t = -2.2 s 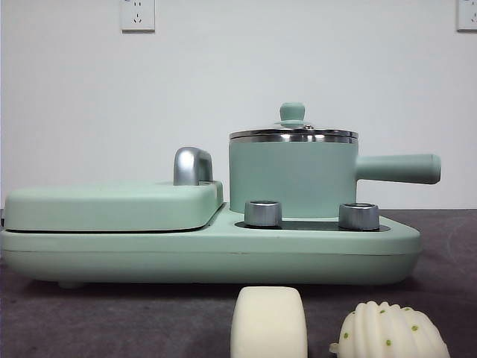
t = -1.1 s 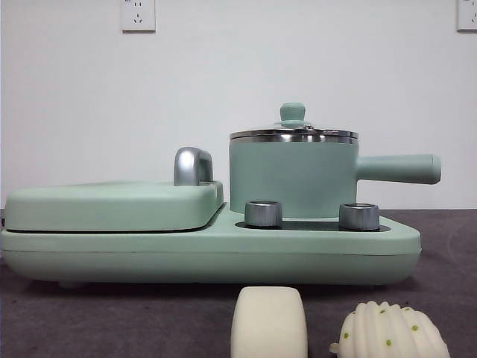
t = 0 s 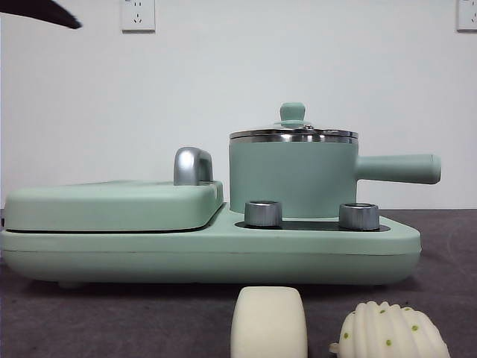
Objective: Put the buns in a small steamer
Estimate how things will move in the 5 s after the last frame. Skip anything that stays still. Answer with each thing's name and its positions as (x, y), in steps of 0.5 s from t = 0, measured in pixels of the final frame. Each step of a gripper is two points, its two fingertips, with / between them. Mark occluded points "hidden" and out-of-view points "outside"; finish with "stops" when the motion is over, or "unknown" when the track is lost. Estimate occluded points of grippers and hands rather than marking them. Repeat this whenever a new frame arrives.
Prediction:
glass lid with green knob: (294, 125) (294, 125) (294, 125) (294, 125) (294, 125) (294, 119) (285, 89) (227, 84) (180, 89) (134, 93) (134, 92)
left gripper: (81, 27)/(93, 0) (173, 45)/(207, 1) (237, 87)/(281, 50) (269, 114)/(317, 92) (276, 123)/(315, 113) (282, 113)/(306, 110) (273, 76)/(296, 74) (218, 72)/(239, 71) (172, 78)/(192, 77) (127, 83)/(147, 84) (128, 83)/(147, 84)
right gripper: outside outside outside outside outside outside outside (464, 18)/(476, 48) (338, 110)/(410, 156) (209, 204)/(341, 264) (182, 269)/(316, 298)

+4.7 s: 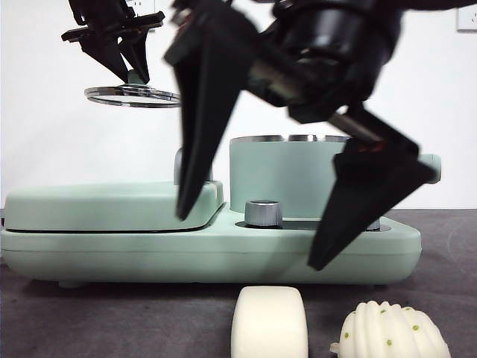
smooth white bun: (269, 328) (269, 328) (275, 324) (253, 221) (259, 71) (277, 114) hidden hidden hidden hidden hidden
right gripper: (181, 219)/(315, 269) (183, 299)/(317, 315) (236, 341)/(311, 336) (221, 222)/(282, 213) (237, 75)/(280, 75) (260, 119)/(293, 118) (270, 149)/(297, 149) (267, 160)/(293, 161) (263, 161)/(288, 164) (251, 156)/(298, 165) (247, 110)/(289, 122)

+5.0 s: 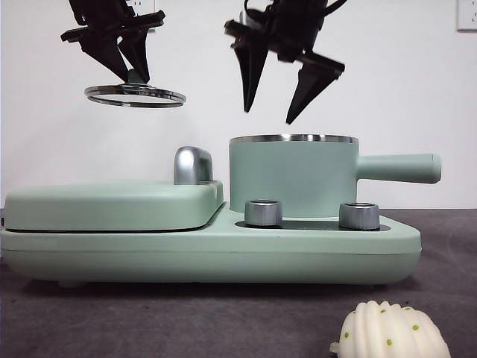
glass lid with green knob: (135, 92) (135, 92) (138, 92) (142, 92) (147, 92) stops
pleated bun with green specks: (391, 339) (391, 339) (391, 339) (391, 339) (391, 339) (391, 339) (388, 340) (383, 230) (350, 112) (313, 99) hidden
left gripper: (128, 83)/(148, 84) (128, 83)/(148, 84) (131, 82)/(151, 83) (135, 82)/(155, 82) (140, 82)/(159, 82) stops
right gripper: (247, 113)/(288, 124) (259, 56)/(303, 72) (370, 29)/(422, 40) (389, 102)/(467, 113) (356, 244)/(460, 245) (339, 341)/(450, 323) (357, 357)/(432, 344) (358, 244)/(416, 227) (329, 119)/(377, 109) (297, 102)/(335, 100) (294, 145)/(325, 143)

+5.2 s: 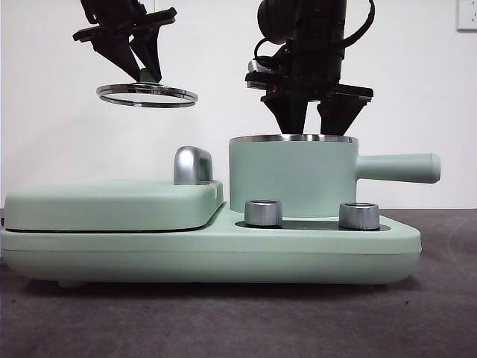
glass lid with green knob: (148, 92) (148, 92) (148, 92) (151, 92) (169, 91) (204, 90) (272, 74) (291, 112) (296, 118) (299, 122) (295, 125)
left gripper: (140, 82)/(160, 82) (140, 82)/(160, 82) (140, 82)/(160, 82) (143, 81)/(162, 81) (160, 79)/(180, 79) (194, 76)/(216, 76) (258, 57)/(281, 52) (276, 99)/(301, 96) (282, 107)/(307, 103) (286, 117)/(310, 113) (282, 120)/(306, 117)
right gripper: (297, 159)/(326, 157) (293, 162)/(332, 160) (292, 147)/(338, 147) (314, 82)/(364, 87) (344, 20)/(397, 32) outside outside outside outside outside outside

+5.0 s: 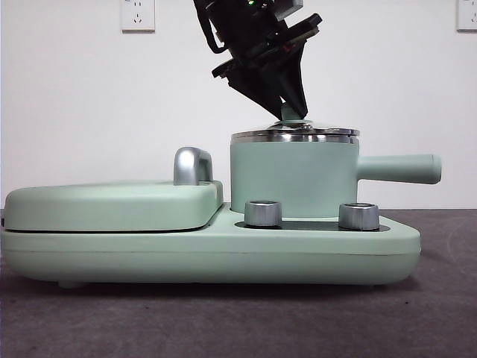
left gripper: (282, 120)/(306, 117) (282, 120)/(306, 117) (273, 119)/(313, 111) outside outside outside outside outside outside outside outside

